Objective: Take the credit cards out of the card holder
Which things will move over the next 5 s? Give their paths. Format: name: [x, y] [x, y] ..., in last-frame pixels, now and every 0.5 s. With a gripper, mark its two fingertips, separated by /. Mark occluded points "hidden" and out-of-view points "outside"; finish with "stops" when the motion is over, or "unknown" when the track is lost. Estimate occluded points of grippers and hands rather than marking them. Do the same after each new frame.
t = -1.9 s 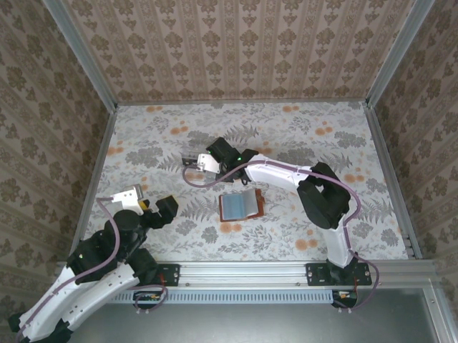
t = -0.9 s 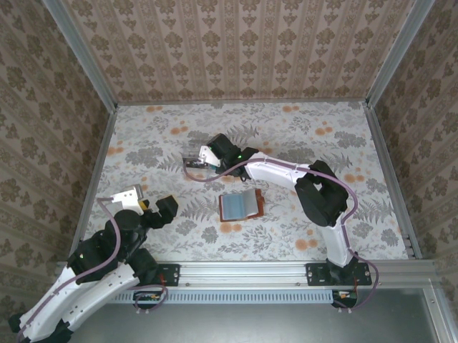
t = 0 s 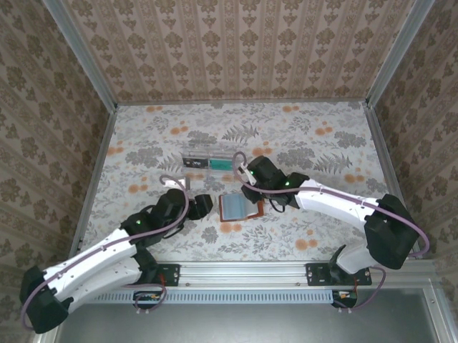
teal credit card with black stripe: [232, 206] [233, 206] [235, 208] [236, 208] [236, 208] [236, 208] [238, 208] stops
robot's left gripper: [193, 201]/[208, 199] [213, 204]/[223, 202] [224, 206]/[232, 205] [230, 207]/[235, 206] [228, 209]/[234, 208] [231, 208]/[238, 207] [233, 206]/[243, 205] [237, 204]/[247, 203] [248, 199]/[257, 199] [253, 200]/[263, 200] [247, 196]/[258, 196]
robot's right gripper: [246, 188]/[249, 186] [259, 204]/[262, 202] [258, 208]/[261, 207] [258, 208]/[261, 207] [257, 208]/[261, 207] [257, 208]/[260, 207] [257, 207]/[261, 206] [266, 201]/[273, 200] [268, 207]/[272, 207] [279, 198]/[283, 198] [275, 198]/[280, 198]

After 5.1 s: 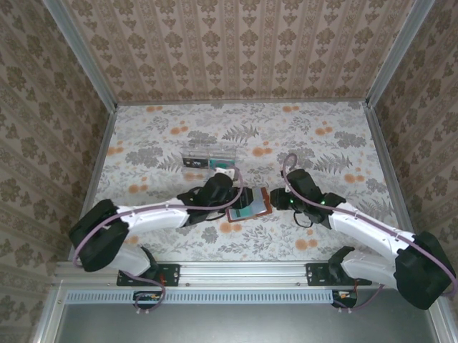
teal credit card with black stripe: [241, 207] [241, 206] [242, 205] [242, 205] [244, 203] [246, 202] [250, 202] [252, 202] [253, 202] [253, 202] [258, 199]
robot's left gripper: [243, 195]/[251, 194] [231, 204]/[231, 204] [230, 209]/[230, 208] [230, 209]/[230, 209] [230, 209]/[230, 209] [229, 209]/[229, 209] [225, 209]/[225, 209] [238, 198]/[238, 198] [240, 204]/[240, 204] [241, 205]/[241, 205] [241, 199]/[241, 199]
robot's right gripper: [272, 197]/[276, 197] [246, 197]/[250, 197] [245, 204]/[249, 203] [245, 203]/[249, 203] [247, 202]/[247, 202] [253, 198]/[254, 198] [259, 196]/[259, 196] [256, 200]/[257, 200] [255, 201]/[257, 201] [253, 201]/[253, 201] [261, 195]/[261, 195]

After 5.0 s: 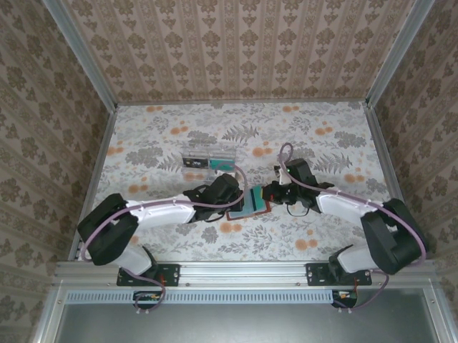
teal credit card with black stripe: [258, 199] [242, 181] [225, 170] hidden hidden hidden hidden [223, 161] stops
robot's left gripper: [241, 200]/[241, 200] [204, 183]/[218, 182] [169, 196]/[190, 194] [165, 199]/[186, 196] [164, 201]/[185, 199] [163, 201]/[184, 199] [163, 201]/[184, 198] [162, 201]/[184, 198] [176, 201]/[196, 199] [201, 201]/[220, 199] [218, 202]/[232, 200]
robot's right gripper: [261, 196]/[261, 196] [249, 176]/[249, 176] [222, 168]/[222, 168] [219, 165]/[219, 164] [221, 162]/[221, 162] [224, 163]/[224, 163] [225, 161]/[225, 153] [226, 156]/[227, 148] [237, 158]/[244, 151] [264, 193]/[273, 191] [261, 199]/[267, 199]

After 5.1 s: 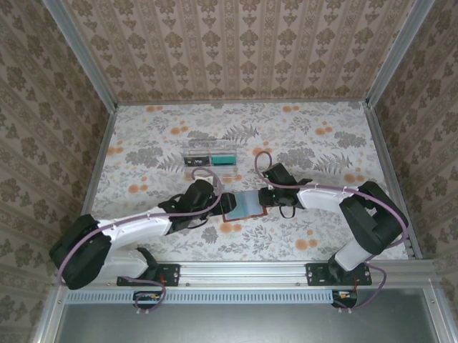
teal credit card with lettering: [235, 207] [231, 207] [231, 207] [231, 207] [231, 207] [238, 207] [243, 207] stops
robot's left gripper: [219, 203]/[233, 200] [225, 204]/[235, 202] [223, 206]/[233, 204] [224, 206]/[235, 204] [232, 204]/[245, 202] [246, 202]/[259, 202] [257, 201]/[269, 200] [258, 202]/[270, 202] [237, 200]/[237, 200] [237, 206]/[237, 206] [235, 207]/[236, 207]
robot's right gripper: [261, 200]/[265, 199] [259, 201]/[262, 201] [259, 201]/[262, 201] [259, 201]/[262, 201] [259, 201]/[262, 201] [267, 202]/[271, 202] [272, 197]/[277, 197] [283, 193]/[289, 194] [262, 193]/[266, 193] [251, 205]/[254, 205] [249, 205]/[253, 205]

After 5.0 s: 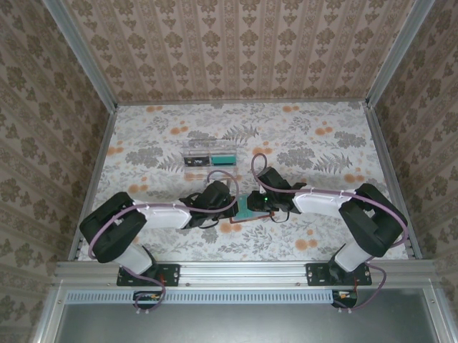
teal credit card with lettering: [243, 207] [243, 207] [243, 207] [243, 207] [244, 206] [247, 203] [256, 197] [265, 191] hidden hidden hidden
robot's left gripper: [236, 207]/[236, 207] [233, 208]/[233, 208] [233, 210]/[233, 210] [233, 209]/[233, 209] [233, 209]/[233, 209] [233, 209]/[233, 209] [233, 209]/[233, 209] [227, 201]/[230, 201] [179, 195]/[195, 192] [172, 205]/[189, 202] [170, 206]/[187, 203]
robot's right gripper: [249, 205]/[253, 205] [249, 206]/[253, 206] [247, 207]/[250, 208] [249, 205]/[249, 205] [250, 203]/[253, 204] [248, 203]/[248, 203] [264, 195]/[264, 196] [266, 183]/[266, 183] [237, 167]/[237, 167] [227, 157]/[227, 157] [224, 157]/[224, 157]

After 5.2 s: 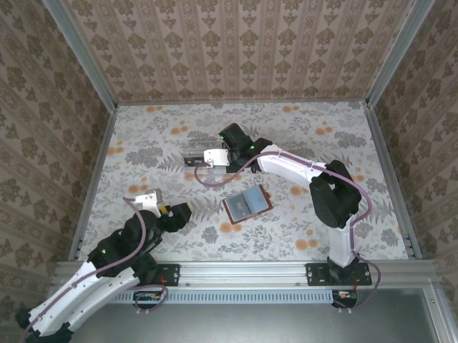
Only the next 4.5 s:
brown card holder: [248, 204] [248, 204] [248, 204] [248, 204] [248, 204] [246, 204] [242, 207] [238, 209] stops
robot's left gripper: [170, 207]/[187, 204] [170, 207]/[187, 204] [169, 207]/[186, 204] [169, 207]/[186, 204] [169, 207]/[186, 204] [180, 205]/[197, 202] [198, 205]/[215, 202] [206, 205]/[218, 202] [216, 207]/[226, 204] [216, 212]/[227, 209]
robot's right gripper: [225, 159]/[225, 159] [225, 161]/[225, 160] [225, 161]/[225, 154] [226, 159]/[226, 151] [227, 157]/[228, 148] [241, 152]/[247, 147] [265, 194]/[273, 192] [257, 206]/[262, 205] [252, 209]/[258, 208] [252, 209]/[258, 208]

